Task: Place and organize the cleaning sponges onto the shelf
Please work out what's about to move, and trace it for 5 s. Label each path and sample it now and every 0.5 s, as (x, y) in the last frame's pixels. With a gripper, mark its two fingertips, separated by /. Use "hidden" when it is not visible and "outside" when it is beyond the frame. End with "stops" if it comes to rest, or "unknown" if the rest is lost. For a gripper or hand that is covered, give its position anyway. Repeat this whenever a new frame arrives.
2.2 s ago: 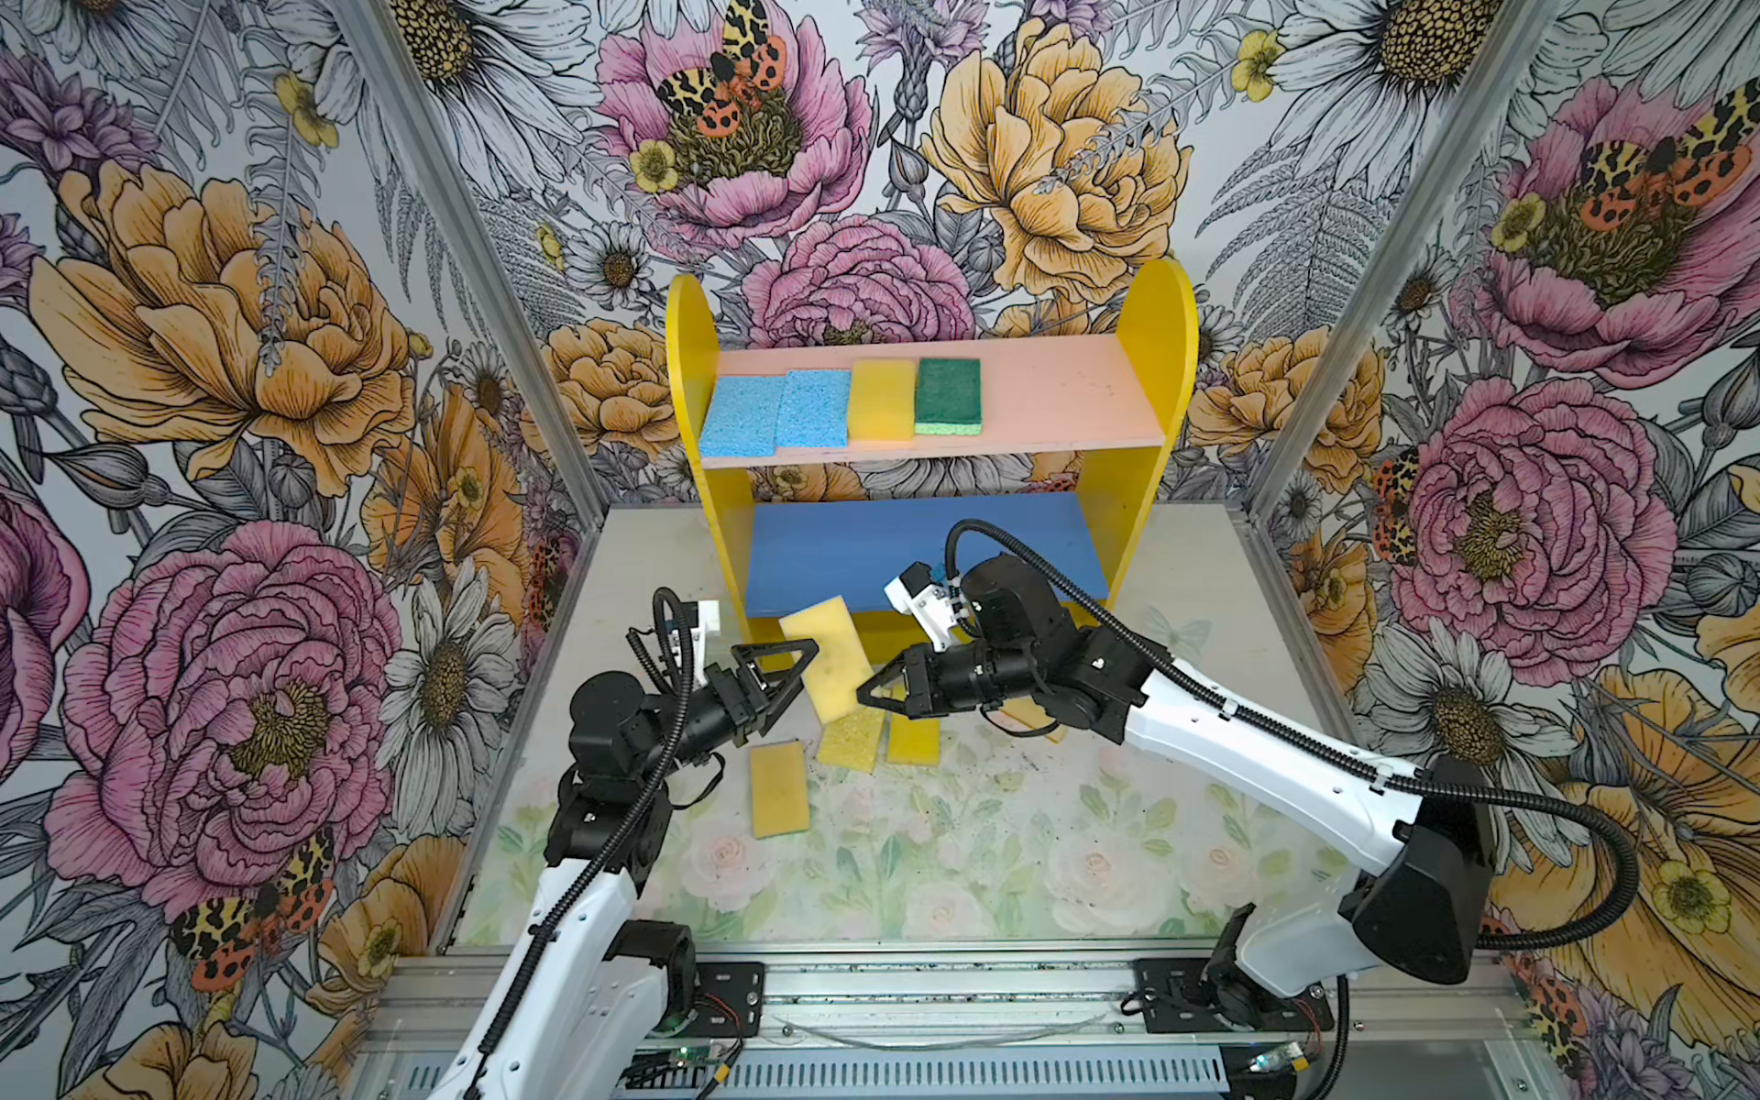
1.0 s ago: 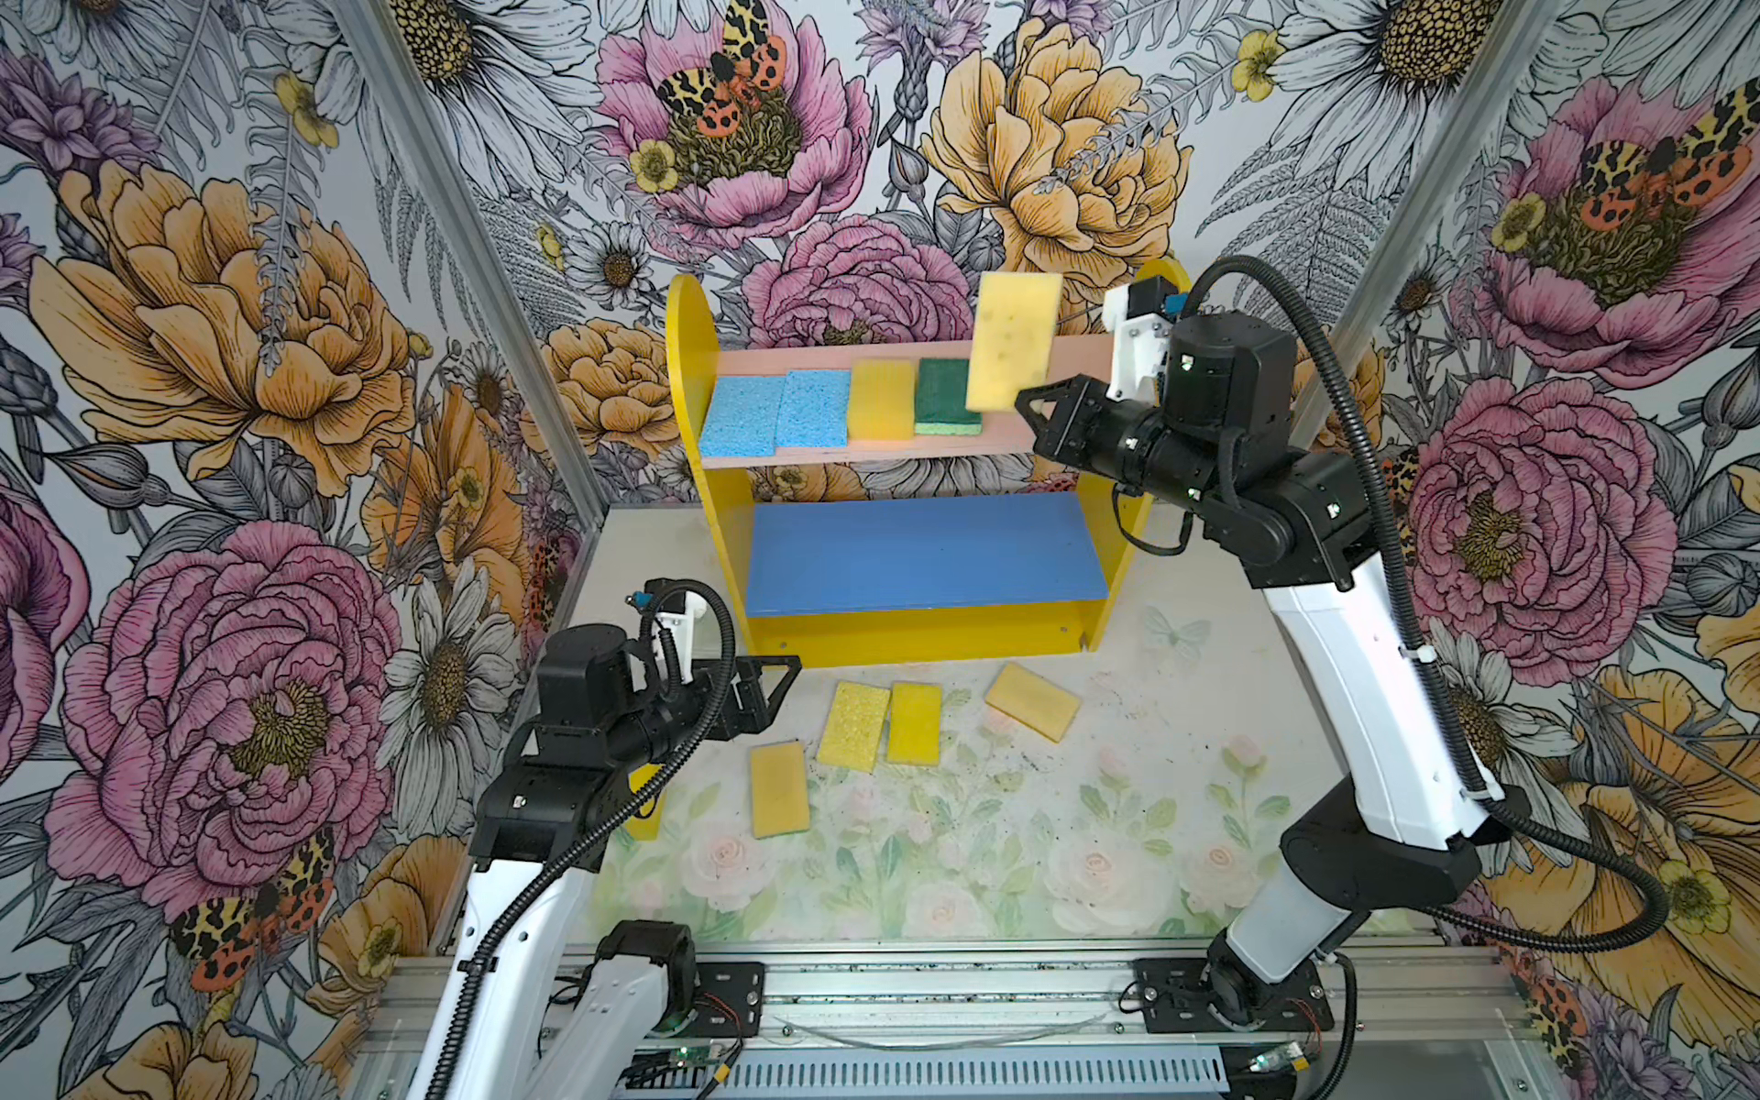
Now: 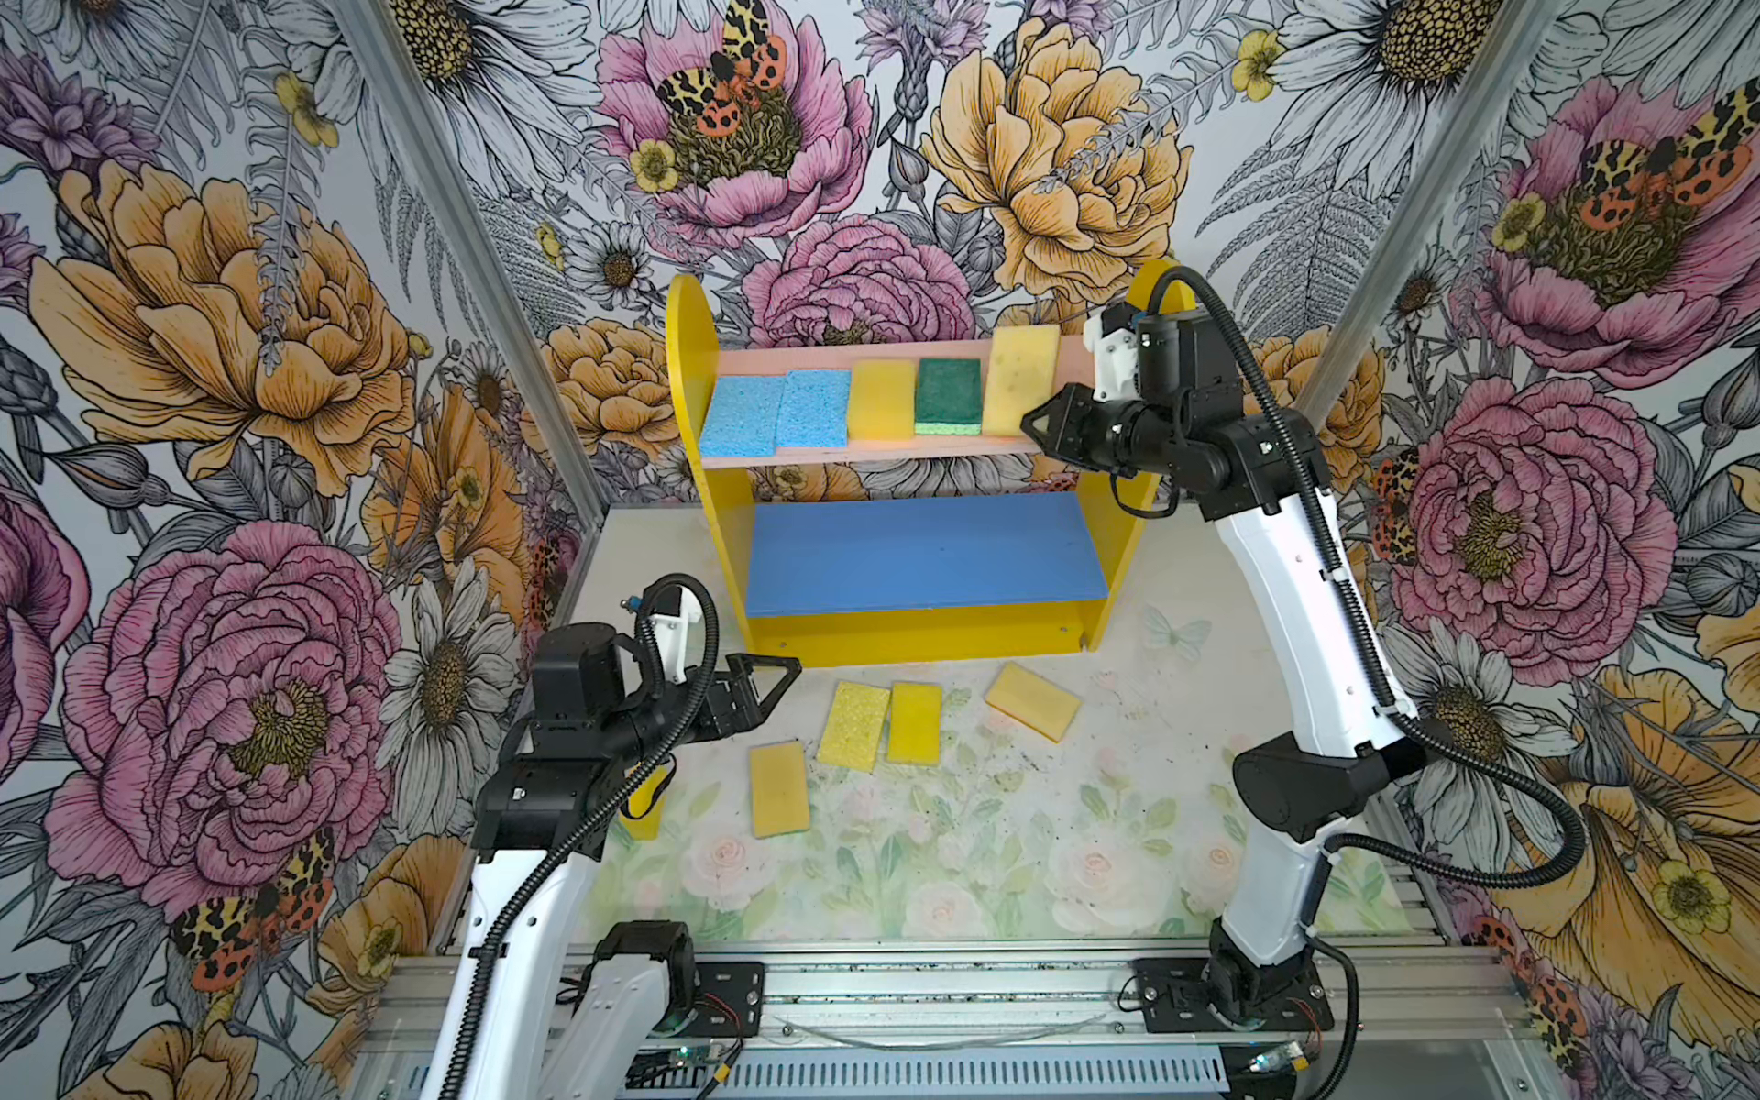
robot's left gripper: (748, 678)/(797, 666) (751, 679)/(799, 665) (748, 678)/(796, 663) (749, 678)/(796, 661) (748, 687)/(795, 669) (756, 732)/(791, 702) (750, 737)/(780, 701) (742, 738)/(770, 699) (748, 741)/(774, 699) (752, 742)/(777, 699) (765, 745)/(791, 706)
robot's right gripper: (1025, 422)/(1037, 426) (1029, 407)/(1072, 421) (1009, 384)/(1050, 399) (998, 373)/(1040, 388) (999, 371)/(1048, 387) (881, 447)/(928, 438) (829, 702)/(880, 672) (832, 730)/(896, 704) (829, 731)/(894, 712) (875, 748)/(941, 735) (905, 735)/(952, 737)

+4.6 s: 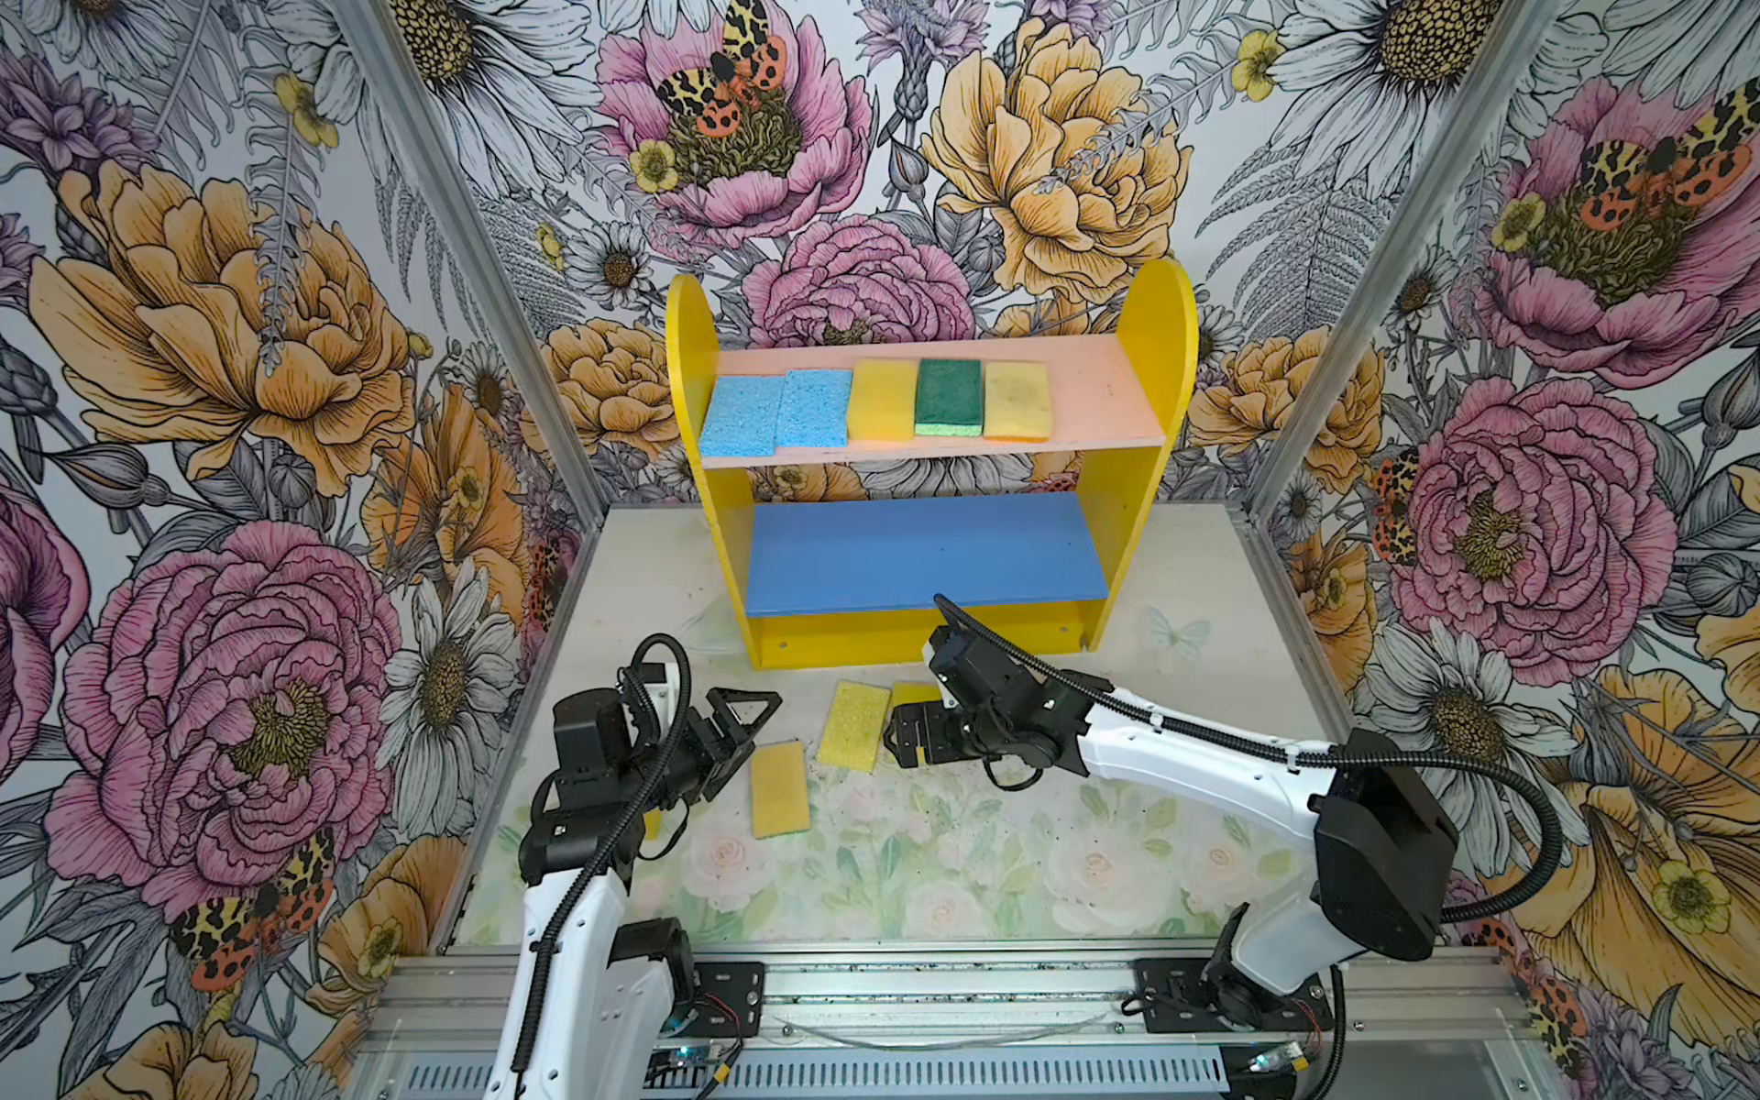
bright yellow sponge: (913, 723) (913, 723) (913, 723) (913, 724) (915, 726) (890, 724) (850, 725) (824, 717) (815, 709) (817, 707) (811, 652)
robot's left gripper: (753, 742)/(779, 699) (769, 748)/(798, 709) (772, 752)/(803, 712) (770, 751)/(802, 712) (771, 751)/(803, 713) (800, 749)/(826, 715) (818, 725)/(831, 705) (811, 706)/(813, 703) (805, 700)/(806, 698) (793, 708)/(803, 687) (740, 715)/(773, 681)
robot's right gripper: (887, 738)/(952, 731) (912, 737)/(951, 741) (918, 729)/(939, 734) (925, 729)/(927, 729) (931, 731)/(933, 731) (906, 732)/(907, 732) (854, 732)/(855, 731) (845, 734)/(864, 732) (848, 737)/(860, 737) (853, 734)/(854, 734) (857, 678)/(858, 679)

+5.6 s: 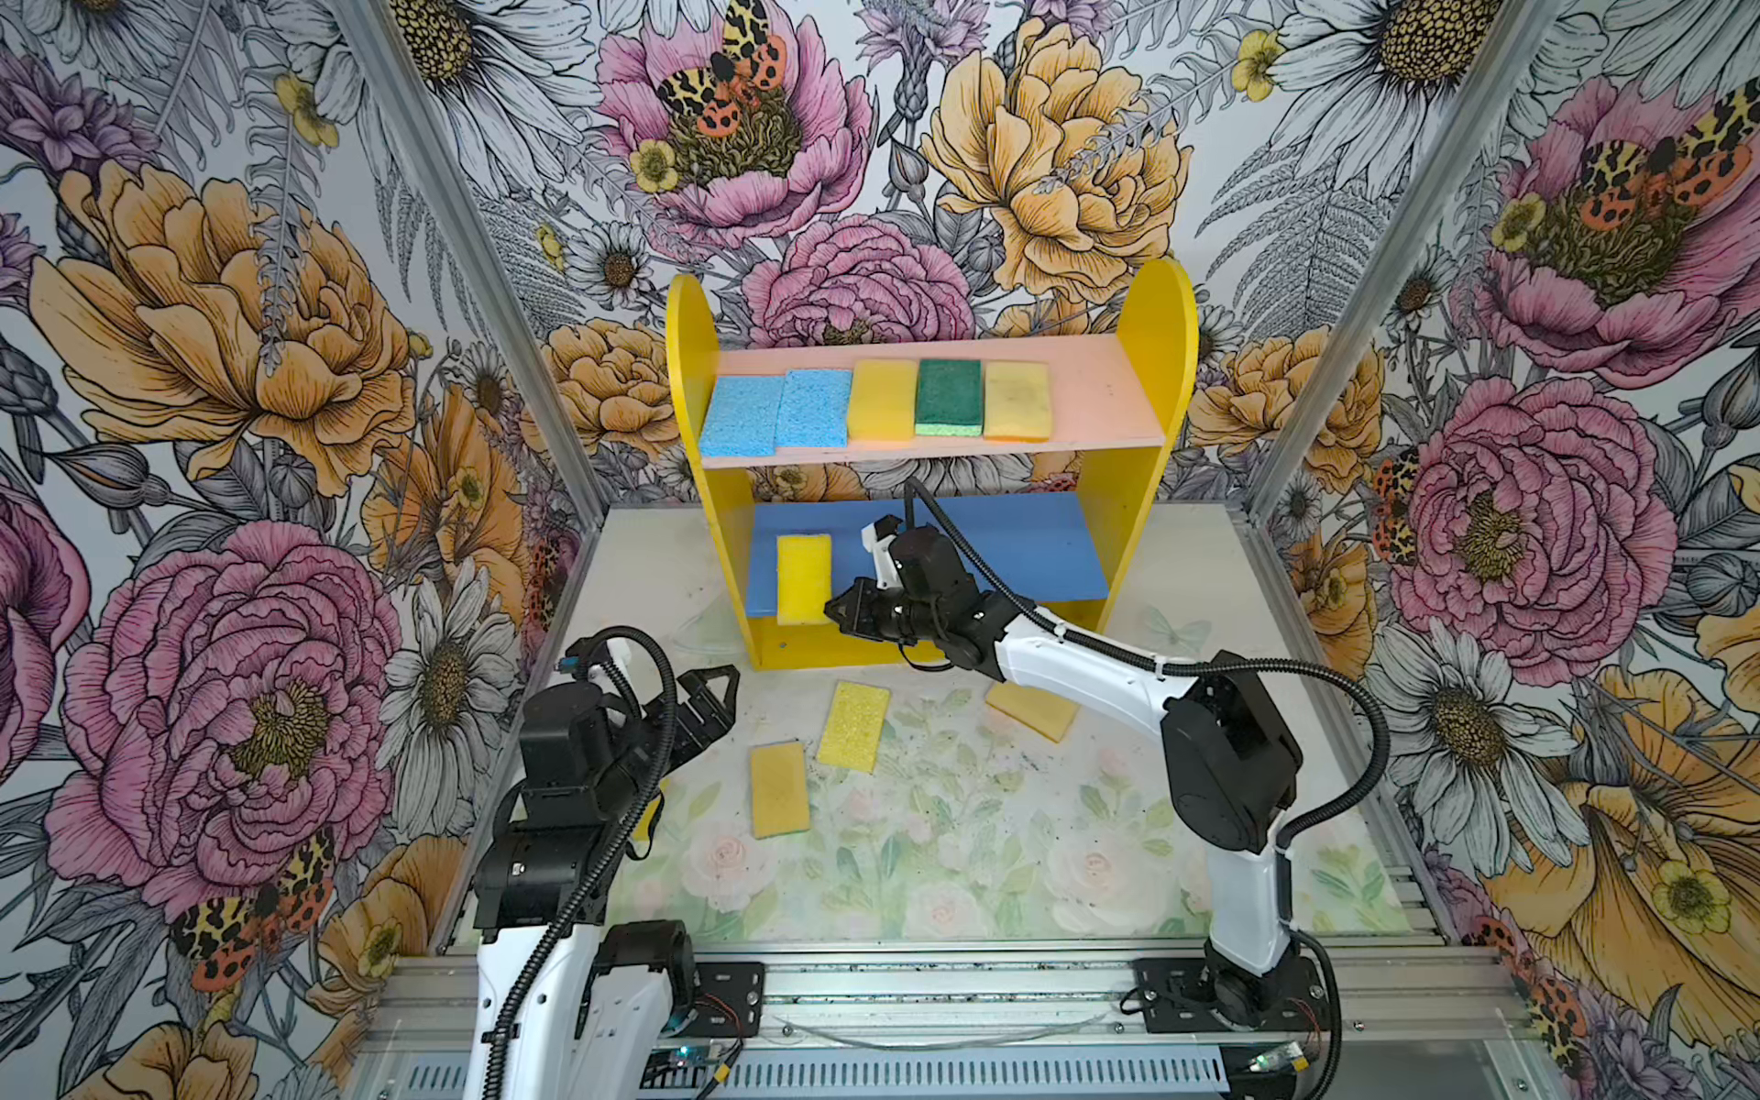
robot's left gripper: (680, 710)/(735, 672) (671, 722)/(730, 683) (673, 722)/(732, 684) (675, 722)/(734, 685) (711, 728)/(773, 701) (743, 739)/(806, 718) (748, 740)/(811, 721) (771, 750)/(835, 738) (788, 761)/(854, 756) (755, 790)/(813, 758) (746, 774)/(791, 733)
robot's right gripper: (827, 607)/(828, 607) (801, 590)/(801, 590) (777, 584)/(796, 590) (787, 586)/(818, 594) (808, 608)/(843, 616) (809, 628)/(845, 634) (826, 706)/(864, 707) (849, 780)/(892, 778) (862, 796)/(915, 790) (860, 749)/(910, 754) (861, 718)/(891, 725)

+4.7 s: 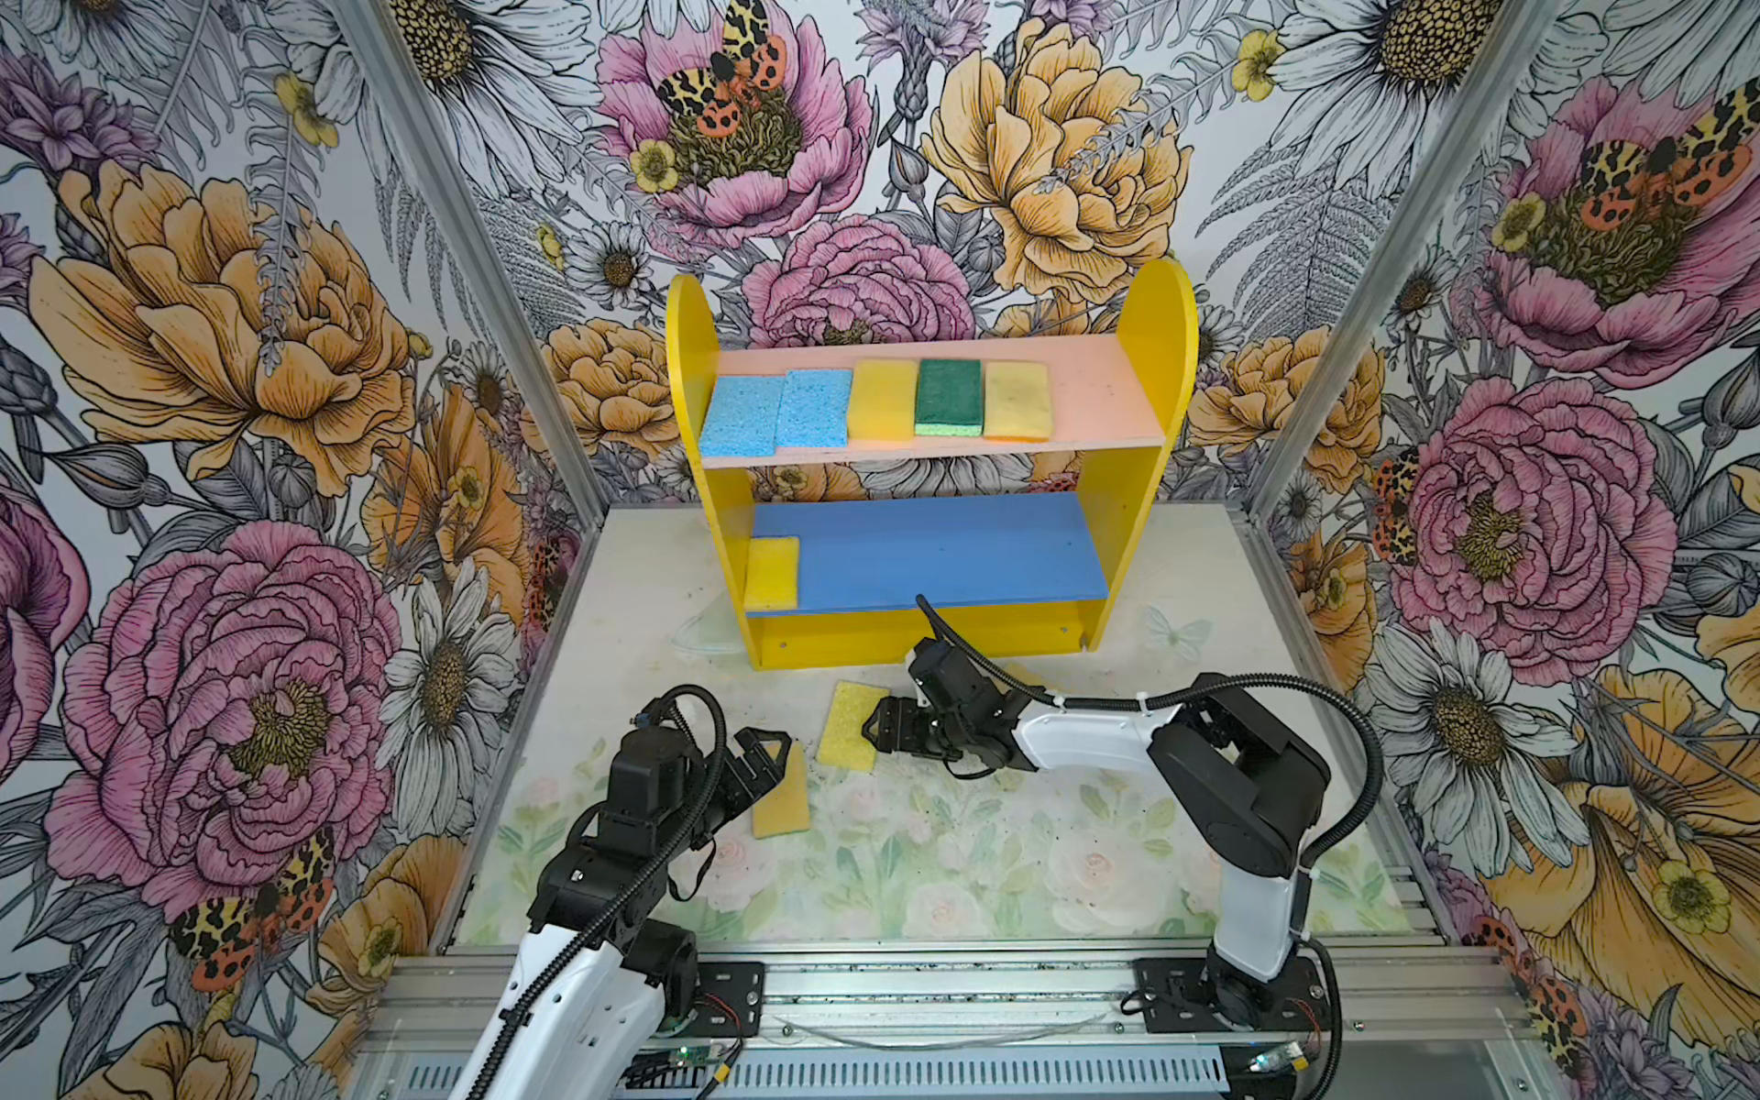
light yellow porous sponge: (853, 726) (853, 726) (853, 726) (855, 725) (858, 724) (859, 722) (847, 716) (831, 709) (855, 663) (846, 606) (831, 561)
robot's left gripper: (739, 780)/(788, 740) (751, 769)/(793, 729) (764, 755)/(800, 719) (767, 753)/(802, 717) (802, 758)/(834, 723) (827, 728)/(843, 709) (830, 706)/(831, 704) (816, 699)/(818, 698) (771, 728)/(800, 695) (718, 764)/(760, 719) (715, 764)/(758, 719)
robot's right gripper: (864, 731)/(907, 738) (861, 720)/(885, 725) (873, 728)/(874, 728) (883, 709)/(884, 709) (910, 705)/(910, 705) (880, 713)/(880, 713) (866, 718)/(881, 716) (854, 742)/(863, 741) (877, 701)/(878, 701) (861, 601)/(862, 601) (853, 591)/(856, 591)

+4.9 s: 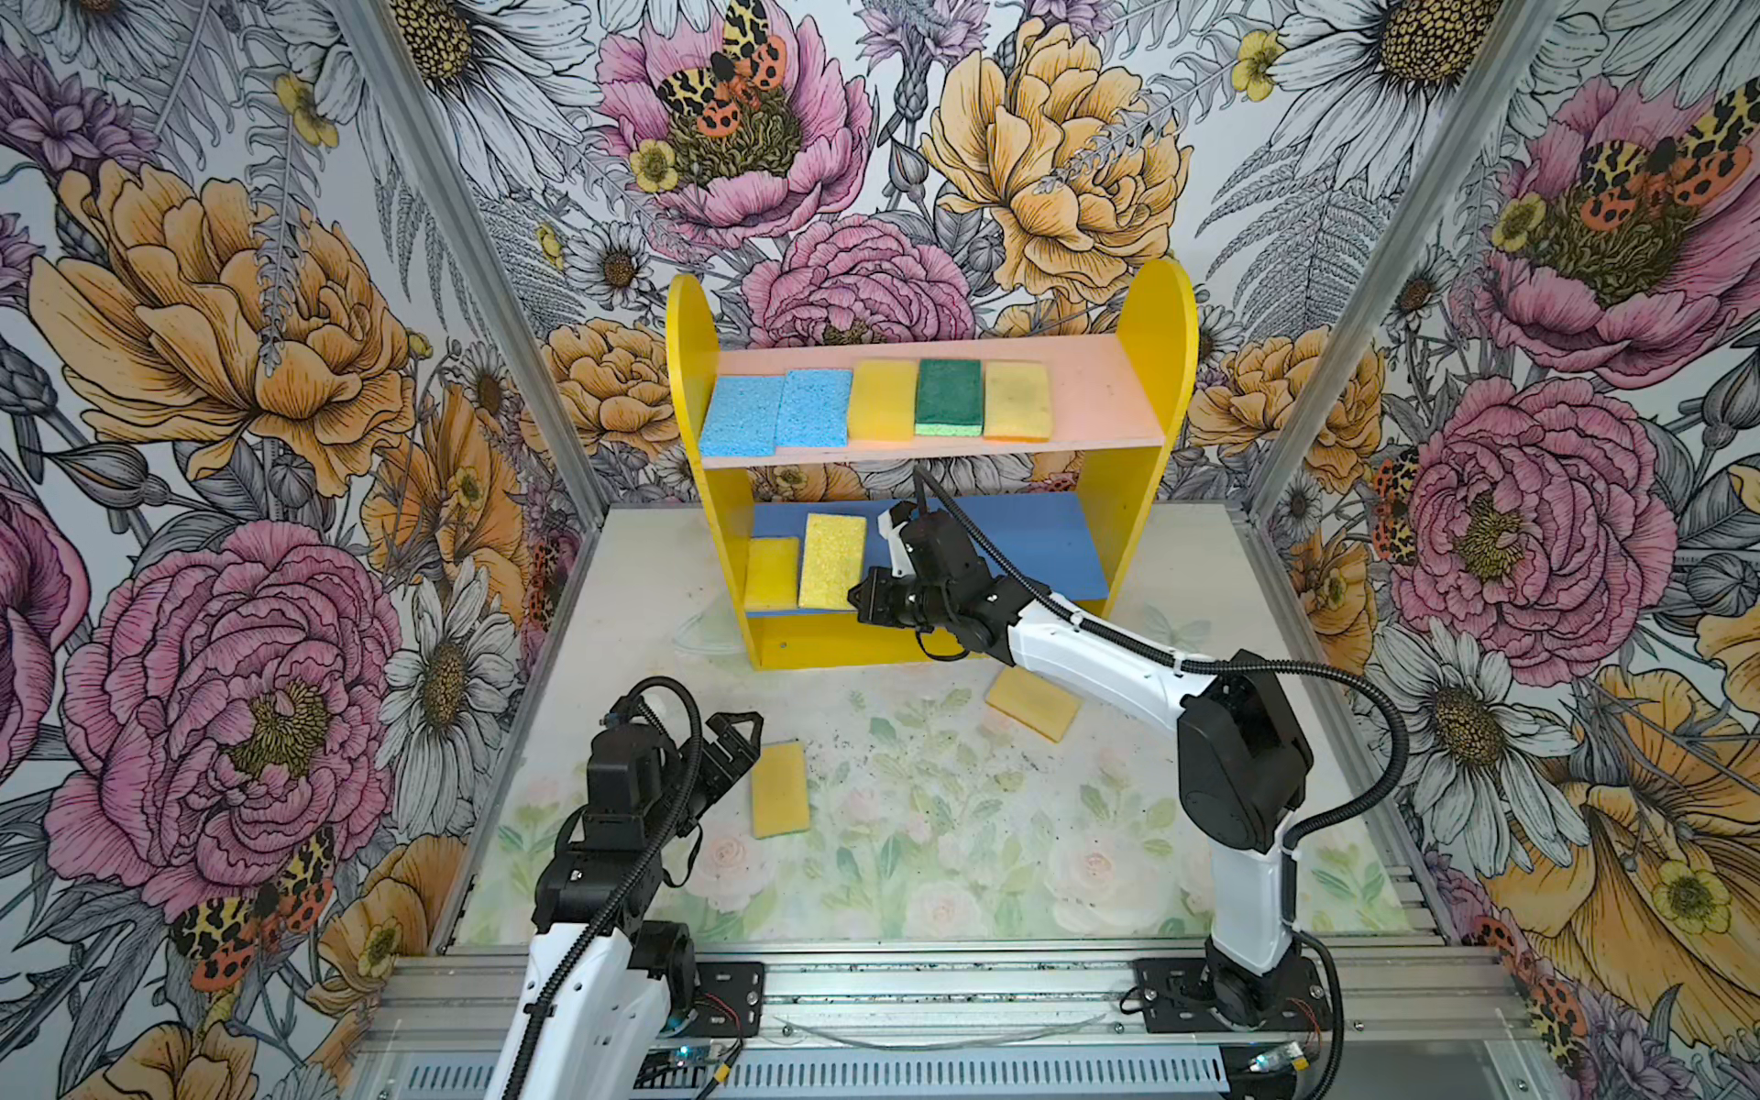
orange-yellow sponge: (778, 789) (778, 789) (778, 789) (778, 789) (778, 789) (781, 788) (790, 782) (806, 762) (833, 723) stops
robot's left gripper: (715, 764)/(758, 719) (716, 764)/(758, 719) (717, 765)/(759, 720) (724, 766)/(765, 721) (755, 782)/(804, 742) (742, 805)/(784, 775) (763, 798)/(782, 784) (784, 782)/(784, 782) (821, 734)/(821, 734) stops
robot's right gripper: (852, 593)/(855, 593) (847, 586)/(855, 587) (837, 580)/(858, 584) (871, 595)/(908, 599) (941, 661)/(984, 661) (945, 703)/(987, 702) (944, 703)/(986, 702) (937, 701)/(978, 702) (862, 720)/(893, 719) (848, 737)/(872, 736) (860, 735)/(865, 734)

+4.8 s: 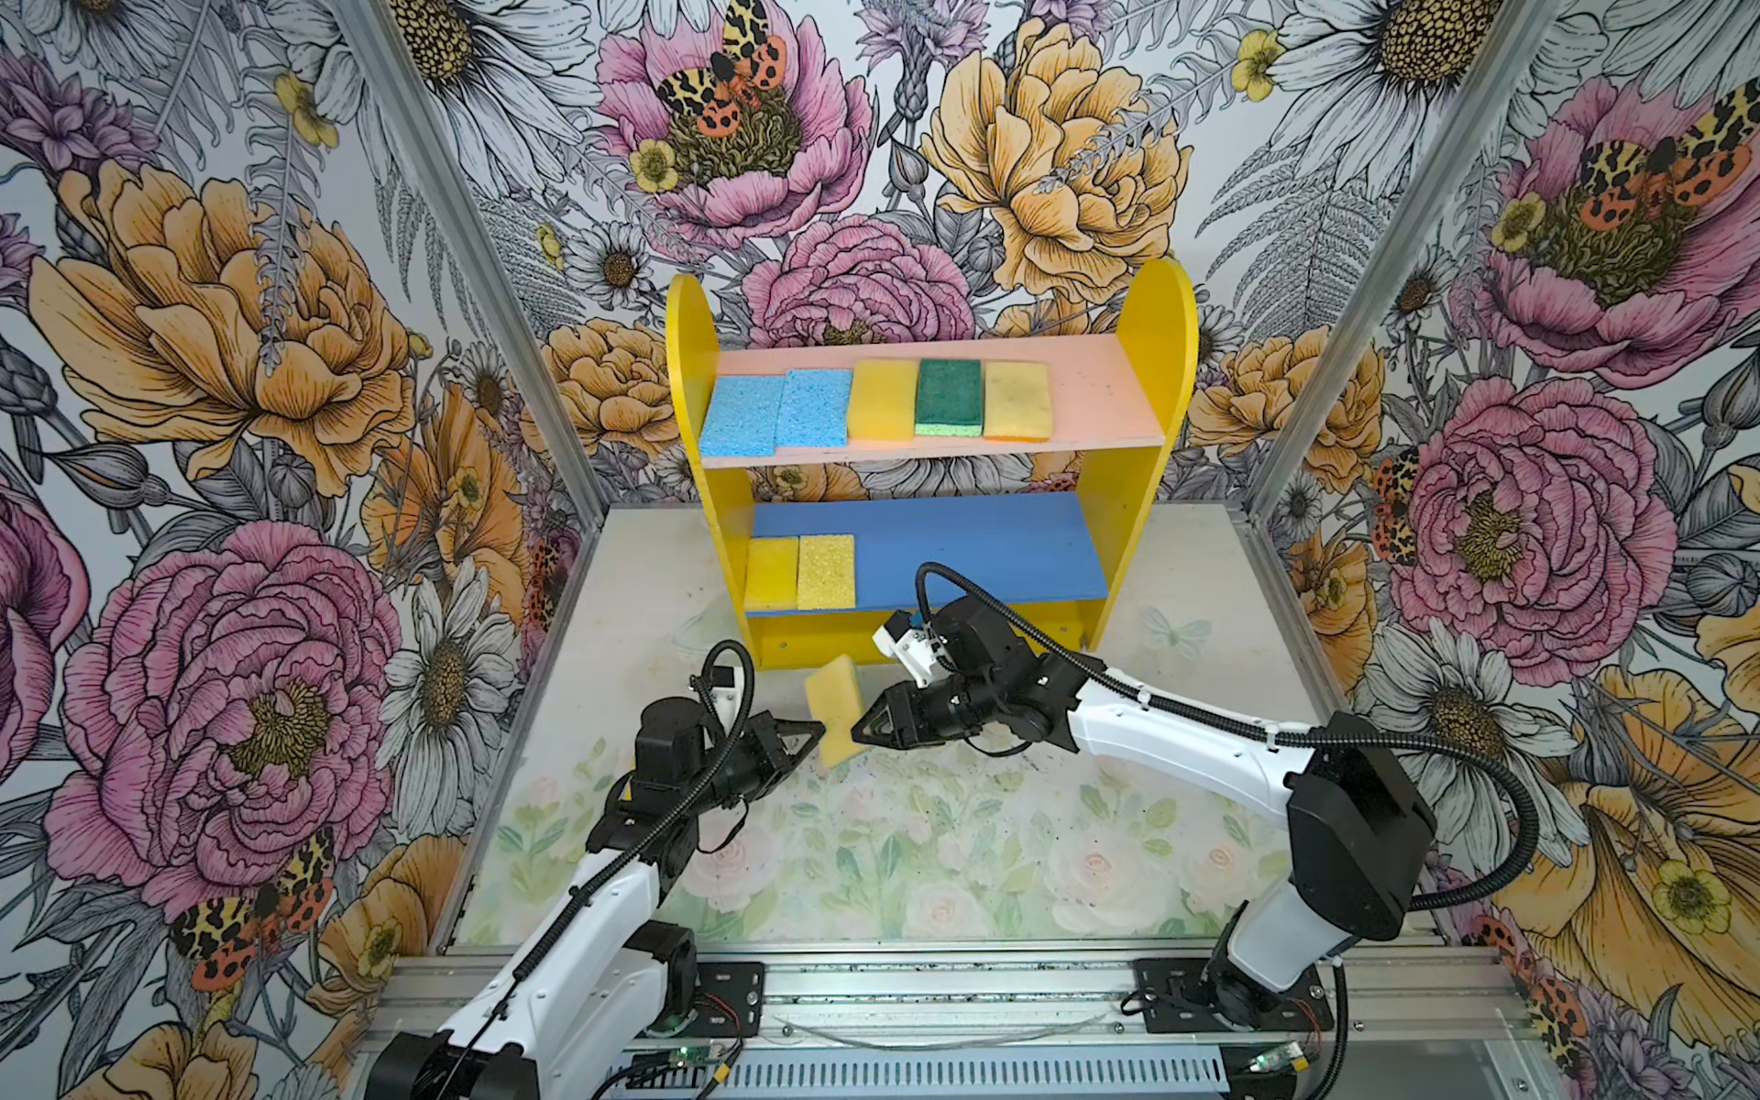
orange-yellow sponge: (836, 712) (844, 718) (897, 635) (885, 592) (879, 568) stops
robot's left gripper: (823, 729)/(823, 729) (810, 745)/(833, 718) (758, 749)/(794, 714) (751, 761)/(790, 723) (749, 763)/(788, 723) (749, 764)/(788, 723) (683, 759)/(734, 704) (600, 820)/(656, 748) (597, 822)/(658, 759) (608, 812)/(662, 769) (644, 792)/(660, 779)
robot's right gripper: (852, 736)/(868, 735) (873, 739)/(875, 739) (920, 663)/(920, 663) (903, 588)/(904, 588) (895, 581)/(913, 588) (911, 593)/(939, 603) (921, 657)/(948, 666) (923, 689)/(947, 700) (929, 695)/(952, 705) (930, 689)/(953, 699) (923, 651)/(947, 659)

